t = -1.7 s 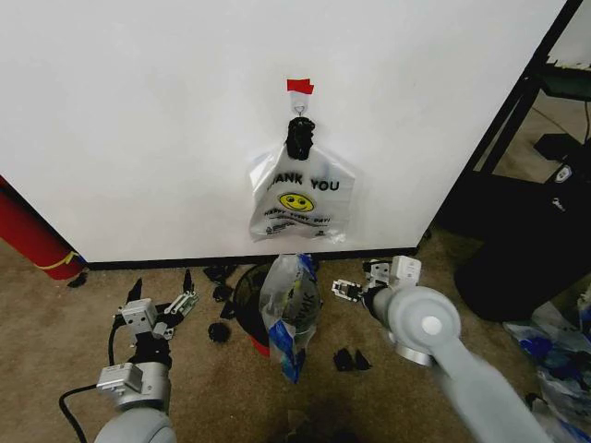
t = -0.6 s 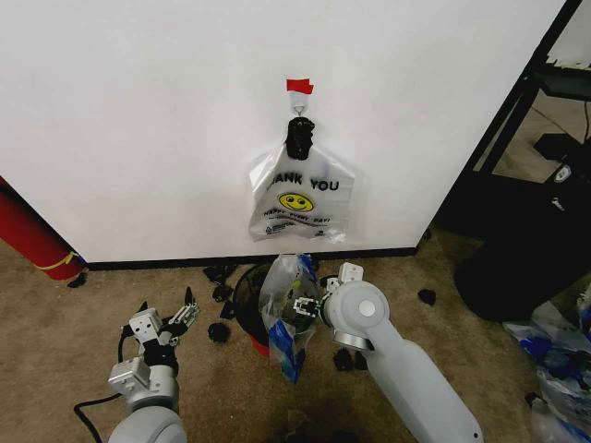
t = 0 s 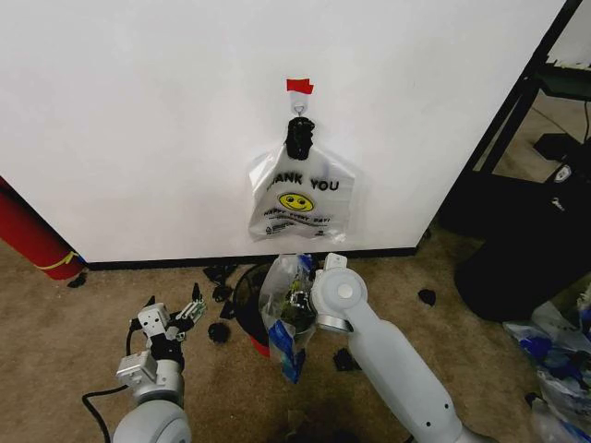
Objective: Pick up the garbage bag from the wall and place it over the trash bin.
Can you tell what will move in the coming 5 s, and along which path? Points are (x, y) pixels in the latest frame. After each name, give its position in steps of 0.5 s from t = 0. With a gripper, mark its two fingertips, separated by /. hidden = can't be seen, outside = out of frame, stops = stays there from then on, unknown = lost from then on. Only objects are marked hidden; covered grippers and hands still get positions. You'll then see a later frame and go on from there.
clear plastic bag with blue handles: (290, 309) (288, 309) (292, 306) (310, 305) (334, 310) (344, 311) (347, 310) (344, 309) (344, 309) (346, 303) (342, 292)
black mesh trash bin with red base: (275, 309) (274, 309) (277, 304) (293, 298) (316, 303) (328, 302) (330, 300) (328, 298) (329, 299) (329, 298) (331, 303)
robot's left gripper: (155, 297)/(194, 284) (159, 301)/(198, 288) (164, 300)/(203, 288) (186, 275)/(227, 275) (266, 242)/(301, 258) (334, 232)/(364, 258) (348, 239)/(378, 260) (354, 249)/(368, 258) (357, 255)/(357, 255) (327, 236)/(327, 236) (288, 232)/(288, 232)
robot's right gripper: (321, 309)/(296, 301) (308, 310)/(301, 308) (309, 310)/(309, 310) (333, 308)/(333, 308) (354, 315)/(353, 315) (365, 316)/(365, 316) (367, 313)/(367, 312) (363, 309)/(363, 309) (363, 310)/(363, 310) stops

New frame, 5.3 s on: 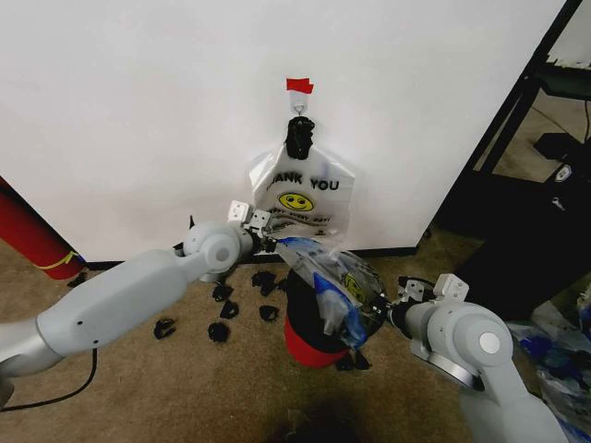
clear plastic bag with blue handles: (338, 285) (339, 286) (339, 286) (340, 287) (340, 288) (339, 285) (336, 282) (330, 279) (325, 276) (327, 280) (326, 283)
black mesh trash bin with red base: (331, 307) (331, 305) (331, 303) (331, 303) (332, 303) (333, 300) (332, 295) (331, 288) (329, 281) stops
robot's left gripper: (275, 240)/(276, 240) (272, 241)/(281, 243) (254, 245)/(283, 250) (296, 278)/(333, 286) (311, 290)/(339, 297) (321, 298)/(328, 300) (300, 295)/(300, 295) (290, 317)/(290, 317) (281, 320)/(281, 320) (262, 328)/(274, 330) (247, 293)/(267, 297)
robot's right gripper: (372, 304)/(372, 304) (370, 304)/(370, 304) (368, 301)/(367, 301) (370, 303)/(370, 303) (371, 302)/(371, 302) (371, 299)/(371, 299) (375, 293)/(375, 293) (372, 284)/(372, 284) (367, 282)/(367, 282) stops

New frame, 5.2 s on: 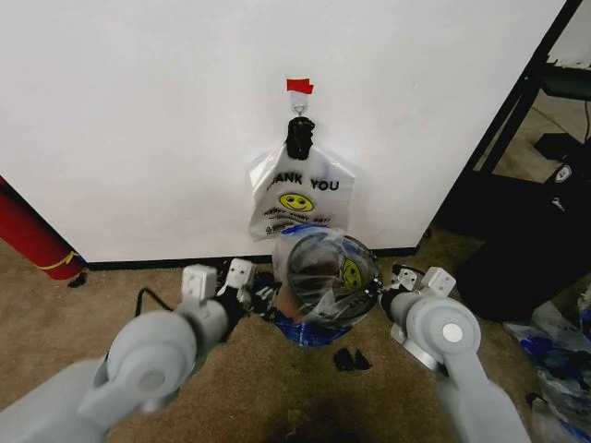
robot's left gripper: (269, 281)/(279, 284) (315, 273)/(316, 273) (343, 273)/(344, 273) (333, 281)/(333, 281) (324, 286)/(324, 286) (320, 292)/(320, 292) (337, 275)/(337, 275) (339, 256)/(339, 256) (329, 261)/(329, 261) (327, 277)/(327, 277) (336, 284)/(336, 284)

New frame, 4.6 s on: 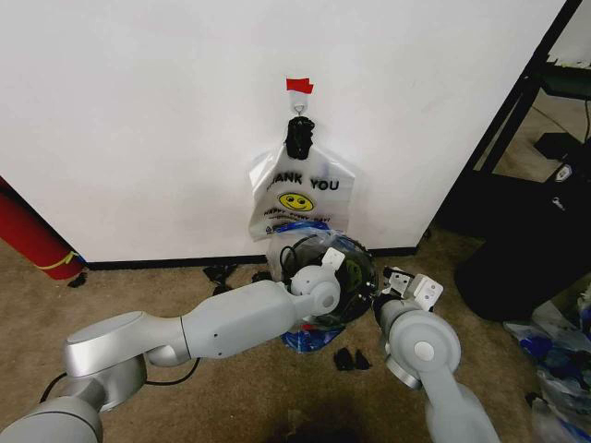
clear plastic bag with blue handles: (318, 283) (317, 288) (316, 293) (315, 293) (319, 293) (326, 293) (324, 293) (323, 293) (323, 293) (324, 295) (324, 298)
black mesh trash bin with red base: (327, 283) (326, 289) (325, 295) (324, 295) (327, 294) (333, 294) stops
robot's left gripper: (327, 278)/(327, 278) (338, 287)/(338, 287) (334, 299)/(335, 299) (336, 305)/(336, 305) (336, 298)/(336, 298) (341, 303)/(341, 303) (343, 317)/(343, 317) (344, 319)/(344, 319) (340, 315)/(340, 315) (356, 296)/(356, 296) (334, 264)/(340, 266)
robot's right gripper: (366, 285)/(366, 285) (365, 288)/(365, 287) (365, 291)/(365, 290) (363, 292)/(363, 292) (366, 288)/(366, 288) (375, 289)/(375, 289) (373, 288)/(372, 287) (370, 287)/(370, 287) (369, 288)/(369, 288) (372, 291)/(372, 291) (374, 298)/(374, 298)

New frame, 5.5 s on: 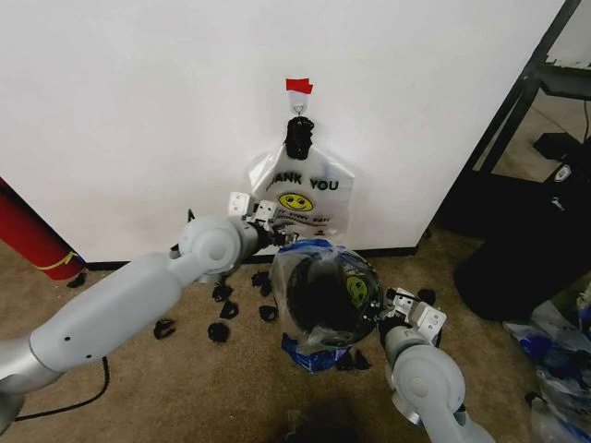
clear plastic bag with blue handles: (323, 302) (323, 301) (323, 301) (323, 302) (324, 305) (320, 304) (331, 283) (337, 276) (336, 276) stops
black mesh trash bin with red base: (331, 301) (330, 300) (329, 300) (328, 299) (328, 299) (326, 298) (336, 281) (342, 274) stops
robot's left gripper: (280, 231)/(299, 235) (280, 241)/(301, 244) (290, 245)/(295, 245) (288, 245)/(288, 245) (281, 254)/(281, 254) (262, 237)/(276, 239) (234, 244)/(267, 243) (240, 296)/(270, 288) (268, 314)/(301, 319) (265, 311)/(298, 313) (266, 312)/(299, 315)
robot's right gripper: (371, 299)/(371, 299) (372, 299)/(371, 298) (370, 298)/(370, 298) (367, 298)/(367, 298) (369, 292)/(369, 292) (365, 295)/(365, 295) (374, 288)/(374, 288) (381, 283)/(380, 283) stops

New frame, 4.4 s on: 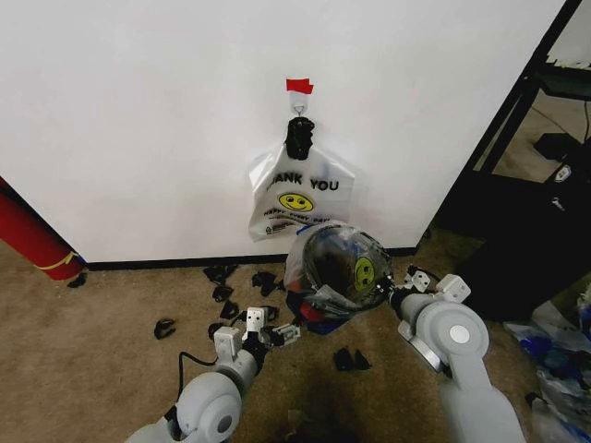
clear plastic bag with blue handles: (335, 274) (335, 272) (334, 270) (336, 271) (329, 279) (319, 290) (307, 302) (298, 312) (302, 321) stops
black mesh trash bin with red base: (340, 275) (339, 274) (338, 275) (338, 276) (331, 282) (320, 292) (308, 304) (299, 313) (307, 322) stops
robot's left gripper: (268, 313)/(300, 316) (264, 309)/(297, 312) (264, 300)/(295, 304) (263, 301)/(294, 306) (252, 292)/(288, 300) (128, 260)/(175, 256) (100, 280)/(153, 272) (115, 279)/(164, 271) (125, 282)/(173, 274) (128, 282)/(175, 274) (144, 281)/(191, 274)
robot's right gripper: (378, 283)/(378, 283) (378, 283)/(378, 283) (375, 282)/(375, 282) (376, 283)/(376, 283) (367, 286)/(367, 286) (346, 296)/(346, 295) (338, 304)/(338, 304) (336, 307)/(336, 307) (348, 313)/(334, 305) (365, 302)/(336, 289) (434, 283)/(394, 276)

